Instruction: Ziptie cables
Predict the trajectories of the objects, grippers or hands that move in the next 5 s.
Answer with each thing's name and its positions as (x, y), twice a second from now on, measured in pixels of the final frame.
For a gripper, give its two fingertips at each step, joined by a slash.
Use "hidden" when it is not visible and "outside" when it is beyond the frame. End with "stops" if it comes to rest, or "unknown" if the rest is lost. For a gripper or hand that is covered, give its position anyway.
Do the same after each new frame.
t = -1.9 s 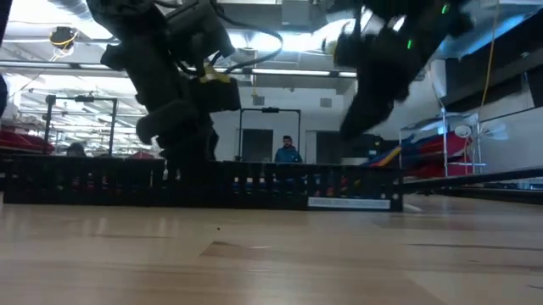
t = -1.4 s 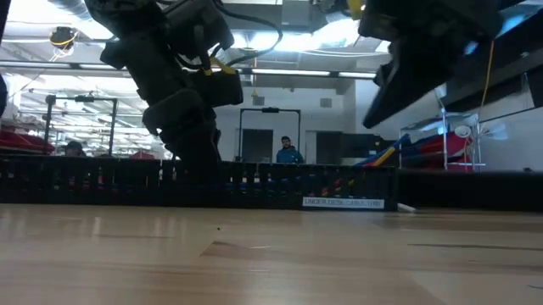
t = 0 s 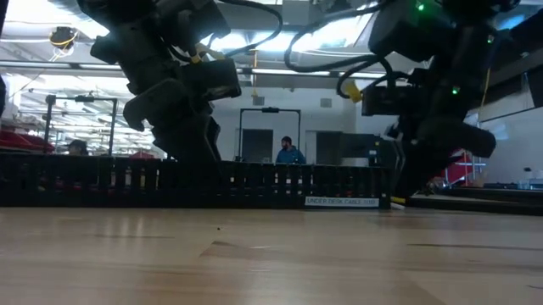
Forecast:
long black tray cover: (484, 204) (484, 204) (484, 204) (484, 203) (410, 162) (341, 113) (341, 111) (346, 76) (375, 55) (410, 38) (441, 25)
robot's left gripper: (225, 184)/(220, 185) (237, 144)/(233, 141) (222, 155)/(217, 154) (228, 143)/(226, 143) (249, 67)/(257, 55) (260, 57)/(268, 42) (273, 67)/(278, 59) (276, 36)/(276, 36) outside outside outside
robot's right gripper: (394, 202)/(394, 202) (399, 164)/(399, 164) (377, 187)/(379, 186) (387, 207)/(387, 207) (339, 131)/(339, 131) (312, 72)/(312, 72) (307, 71)/(307, 71) (316, 36)/(316, 39) outside outside outside

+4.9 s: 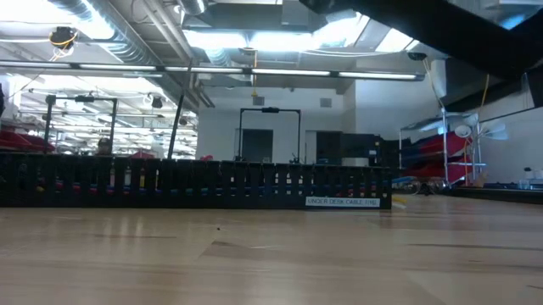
long black tray cover: (437, 25) (458, 25) (379, 56) (346, 51) (382, 30) (416, 12) (430, 11) (424, 13) (407, 40) (402, 78) (403, 91)
robot's left gripper: outside outside outside outside outside outside outside outside (218, 59)/(219, 47) (201, 130)/(199, 122) (201, 181)/(196, 182)
robot's right gripper: outside outside outside outside outside outside outside outside (349, 30)/(337, 53) (325, 89)/(318, 101) (322, 91)/(316, 103)

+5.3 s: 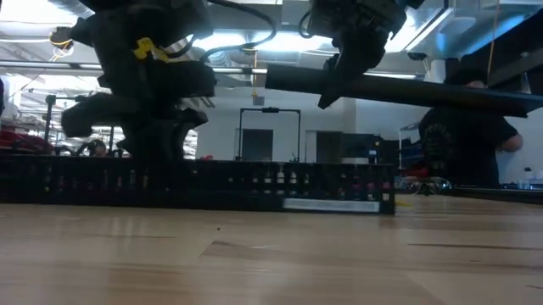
long black tray cover: (406, 91) (416, 91) (433, 75) (450, 47) (454, 25) (448, 36) (437, 41) (416, 51) (398, 53) (391, 62) (387, 64)
robot's left gripper: (176, 192)/(175, 193) (169, 189)/(164, 191) (222, 116)/(213, 111) (289, 106)/(280, 84) (309, 141)/(301, 127) (308, 135)/(298, 117) (287, 41)/outside (284, 58)/(300, 16) (292, 42)/(293, 40) (302, 20)/(302, 19) (304, 18)/(304, 17)
robot's right gripper: (329, 95)/(322, 106) (327, 94)/(323, 106) (359, 99)/(355, 107) (381, 72)/(382, 87) (383, 44)/(387, 67) (382, 57)/(385, 79) (372, 58)/(373, 75) (348, 62)/(350, 65) (328, 48)/(331, 54) (319, 26)/(323, 35) (309, 42)/(318, 36)

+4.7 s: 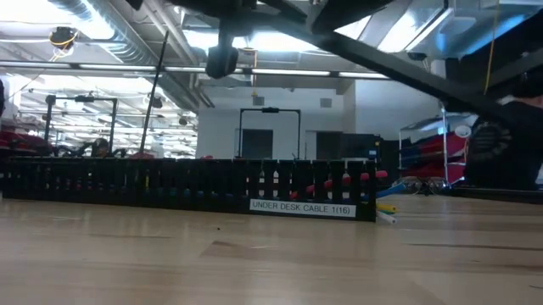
long black tray cover: (389, 65) (386, 63) (386, 58) (386, 56) (405, 57) (425, 57) (433, 54) (439, 53) (446, 60) (451, 69) (456, 83)
robot's left gripper: (304, 18)/(304, 17) (305, 16)/(305, 14) (305, 13)/(306, 11) (297, 29)/(298, 27) (290, 26)/outside (226, 44)/(220, 14) (233, 36)/outside (249, 51)/(239, 4) (253, 96)/(239, 63) (292, 118)/(278, 95) (314, 126)/(303, 112)
robot's right gripper: (313, 33)/(321, 34) (310, 44)/(319, 34) (311, 45)/(317, 37) (308, 36)/(312, 32) (313, 36)/(313, 38) (335, 50)/(338, 63) (337, 49)/(342, 66) (341, 47)/(350, 70) (333, 47)/(347, 70) (350, 83)/(360, 100) (353, 90)/(363, 109)

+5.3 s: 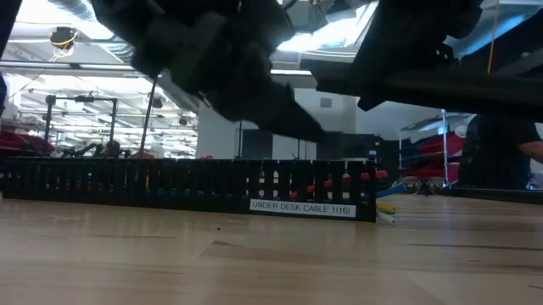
black slotted cable tray: (190, 185) (193, 185) (202, 186) (198, 185) (195, 185) (191, 185) (190, 185) (190, 185) stops
long black tray cover: (458, 91) (462, 91) (467, 94) (469, 116) (472, 138) (475, 159) (474, 157) (472, 154) (470, 153) (468, 159) (466, 165)
bundle of coloured cables: (207, 191) (210, 191) (219, 192) (215, 192) (212, 192) (208, 192) (208, 193) stops
robot's left gripper: (325, 134)/(313, 123) (338, 179)/(331, 180) (364, 180)/(366, 176) (351, 202)/(349, 201) (348, 196)/(346, 194) (347, 198)/(343, 197) (347, 198)/(343, 198) (345, 200)/(340, 201) (347, 198)/(342, 199) stops
robot's right gripper: (351, 87)/(361, 106) (361, 90)/(369, 111) (367, 97)/(375, 115) (411, 138)/(406, 144) (399, 177)/(394, 182) (394, 174)/(388, 175) (398, 186)/(392, 187) (406, 181)/(396, 189) (407, 162)/(398, 175) (401, 147)/(393, 160) (394, 183)/(386, 186)

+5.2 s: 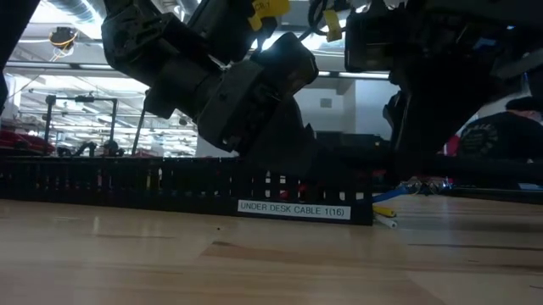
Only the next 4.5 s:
black slotted cable tray: (185, 186) (178, 186) (176, 186) (180, 185) (185, 184) (186, 185) (184, 185) (178, 185) (171, 185) (168, 185)
long black tray cover: (465, 168) (461, 175) (460, 178) (459, 178) (452, 176) (445, 173) (437, 173) (427, 174) (419, 175) (416, 175)
bundle of coloured cables: (203, 193) (196, 193) (193, 193) (198, 192) (203, 192) (204, 192) (202, 192) (197, 192) (189, 192) (186, 192)
black zip tie: (143, 112) (141, 112) (140, 112) (142, 111) (143, 111) (143, 111) (142, 111) (138, 111) (131, 111) (124, 112)
robot's left gripper: (346, 198)/(344, 198) (343, 186)/(341, 181) (286, 180)/(267, 179) (293, 194)/(281, 191) (294, 195)/(281, 192) (299, 191)/(287, 188) (300, 190)/(287, 186) (298, 191)/(283, 186) (242, 167)/(217, 156) (249, 204)/(231, 200)
robot's right gripper: (394, 186)/(387, 190) (388, 201)/(384, 201) (387, 201)/(384, 202) (374, 196)/(372, 198) (361, 190)/(362, 192) (336, 177)/(340, 182) (338, 192)/(343, 196) (330, 200)/(335, 204) (328, 201)/(333, 204) (305, 188)/(313, 194)

